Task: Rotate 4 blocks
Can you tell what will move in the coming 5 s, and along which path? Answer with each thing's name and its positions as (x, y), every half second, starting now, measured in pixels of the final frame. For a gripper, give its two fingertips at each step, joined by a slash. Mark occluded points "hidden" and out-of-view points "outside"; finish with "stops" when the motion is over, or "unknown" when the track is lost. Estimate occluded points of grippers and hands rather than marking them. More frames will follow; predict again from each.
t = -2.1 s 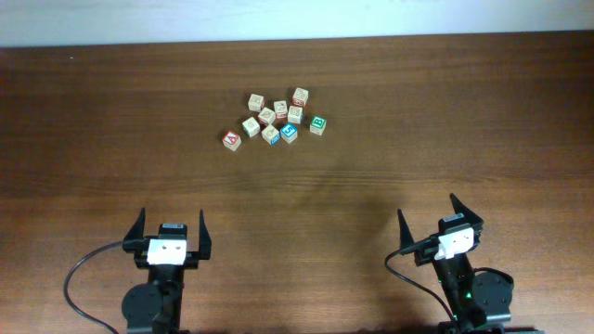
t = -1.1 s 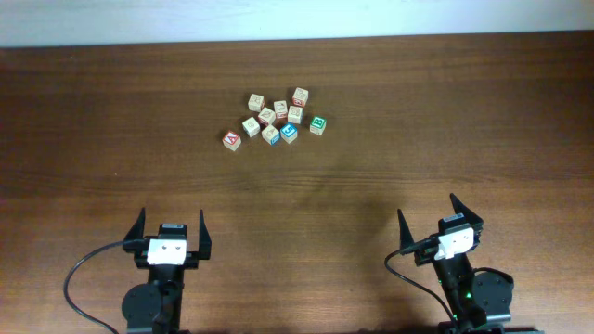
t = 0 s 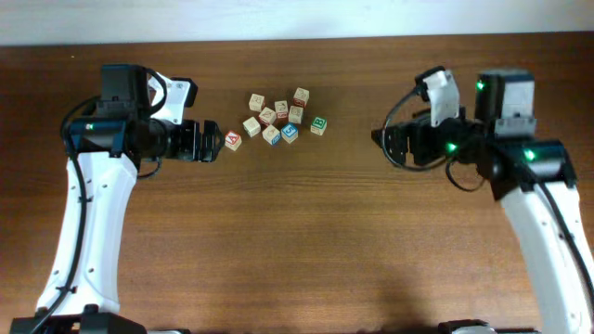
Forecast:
wooden block with green B: (317, 125) (317, 125) (331, 142) (327, 185) (326, 195) stops
wooden block with spiral drawing: (295, 114) (295, 114) (295, 114) (295, 114) hidden hidden hidden (305, 196) stops
wooden block with blue 2 and red side: (300, 96) (300, 96) (300, 96) (300, 96) hidden (300, 96) hidden hidden hidden (316, 130) (296, 174)
robot's left gripper: (178, 137)/(222, 140) (134, 123)/(182, 109) stops
robot's right gripper: (375, 132)/(413, 114) (314, 84)/(348, 88) (318, 129)/(326, 130) (317, 195)/(331, 193) (285, 92)/(306, 90) (300, 108)/(309, 107) (291, 199)/(299, 197) (286, 160)/(312, 156) (292, 93)/(311, 95) (308, 113)/(319, 110) (273, 197)/(294, 191)

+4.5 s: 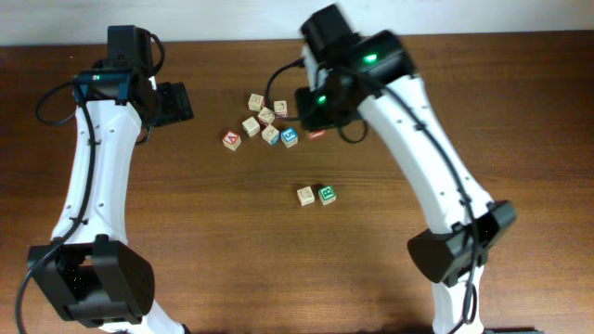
wooden block with spiral drawing: (305, 196) (308, 195) (309, 195) (309, 195) (309, 195) hidden hidden hidden hidden hidden (323, 191)
wooden block with blue 2 and red side: (316, 130) (296, 174) (285, 200) hidden hidden hidden hidden hidden hidden hidden (309, 194)
wooden block with red E: (280, 109) hidden hidden hidden hidden hidden hidden hidden hidden hidden (295, 195)
robot's right gripper: (308, 113)/(319, 110) (273, 197)/(294, 191) (275, 106)/(294, 104) (260, 171)/(270, 169) (250, 194)/(269, 187) (272, 198)/(272, 198) (312, 140)/(312, 140) (309, 211)/(309, 211) (306, 169)/(306, 169) (310, 180)/(310, 180) (337, 171)/(337, 171)

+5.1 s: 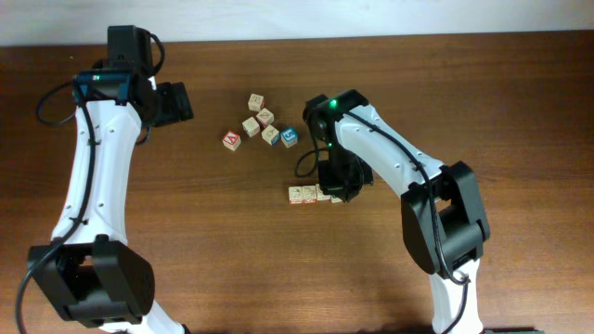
wooden block with green B: (338, 194) hidden hidden (336, 190) (336, 190) (337, 190) (340, 190) (341, 190) (340, 190) (343, 190) (358, 194)
robot's left gripper: (133, 122)/(181, 109) (133, 122)/(181, 109) (133, 122)/(181, 109) (134, 122)/(182, 109) (285, 198)/(285, 198) (292, 195)/(292, 195) stops
robot's right gripper: (345, 199)/(345, 199) (336, 203)/(336, 203) (347, 186)/(347, 186) (416, 130)/(420, 131) (380, 179)/(381, 179) (382, 180)/(382, 180) (350, 192)/(350, 192) (349, 193)/(349, 193) (348, 190)/(348, 190) (346, 184)/(346, 184) (341, 198)/(341, 198)

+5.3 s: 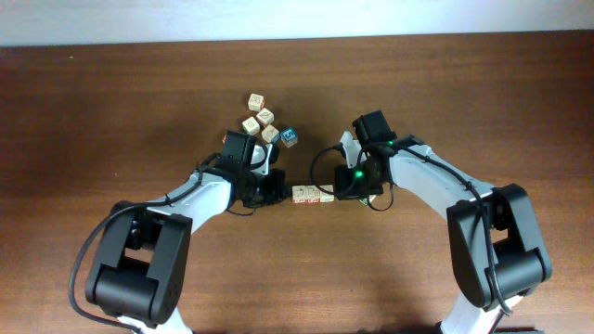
wooden block with green B: (367, 197) (366, 195) (342, 181) (340, 189) (339, 194) (340, 194) (340, 195) (342, 194) (342, 194) (340, 194) (329, 189)
robot's right gripper: (335, 193)/(335, 193) (379, 201)/(379, 201) (365, 176)/(365, 176) (345, 192)/(345, 192) (337, 168)/(337, 168) (323, 181)/(323, 181) (346, 167)/(346, 167) (358, 187)/(358, 188) (353, 189)/(353, 189) (348, 195)/(348, 195) (344, 189)/(344, 189)

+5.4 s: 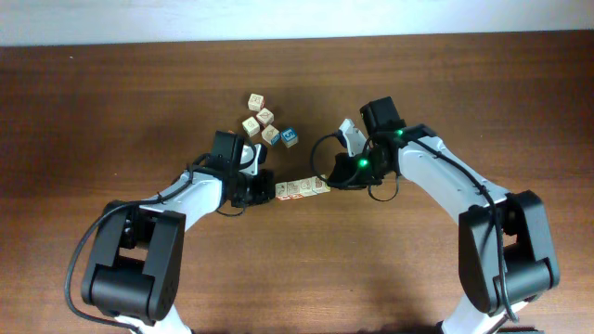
wooden block with green B: (321, 185) (312, 185) (303, 186) (303, 187) (330, 191) (349, 185) hidden hidden (349, 185) hidden hidden
wooden block with spiral drawing: (307, 187) (302, 193) (296, 198) (299, 203) (300, 204) (300, 204) (300, 204) (301, 203) (327, 188) hidden hidden
wooden block with blue 2 and red side: (294, 189) (300, 201) (305, 212) (308, 218) (308, 219) (308, 219) (308, 219) (308, 219) (308, 219) (308, 219) (311, 212)
wooden block with red E: (281, 191) (292, 224) (303, 256) (307, 263) stops
robot's left gripper: (280, 193)/(280, 193) (275, 192)/(275, 192) (291, 196)/(291, 196) (202, 168)/(238, 159) (167, 170)/(206, 154) stops
robot's right gripper: (328, 183)/(328, 183) (321, 178)/(321, 178) (310, 199)/(310, 199) (309, 181)/(325, 180) (323, 187)/(336, 188) (292, 173)/(314, 169) (296, 199)/(308, 201) (289, 199)/(311, 200) (329, 179)/(338, 178) (310, 176)/(328, 174) (304, 217)/(310, 213)

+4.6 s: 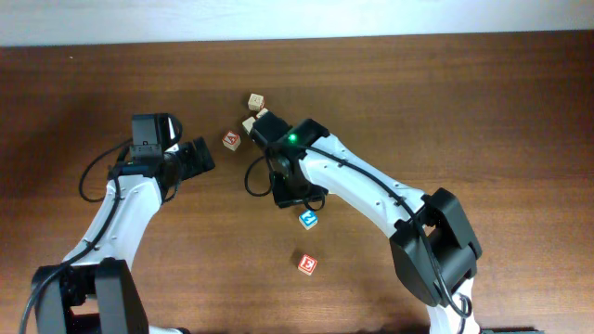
wooden block with blue 2 and red side: (308, 219) (313, 205) (319, 183) (319, 186) (319, 186) hidden hidden (320, 186) (322, 186) stops
wooden block with red E: (307, 264) (307, 264) (307, 264) (304, 267) (300, 271) hidden (303, 187) hidden (307, 186) hidden (314, 187)
robot's right gripper: (289, 200)/(307, 196) (304, 211)/(311, 208) (316, 179)/(325, 179) (303, 242)/(320, 236) (299, 269)/(309, 267) (293, 176)/(302, 174) (293, 173)/(309, 169) (296, 192)/(296, 192) (293, 165)/(293, 165) (305, 192)/(305, 192) (302, 173)/(302, 173)

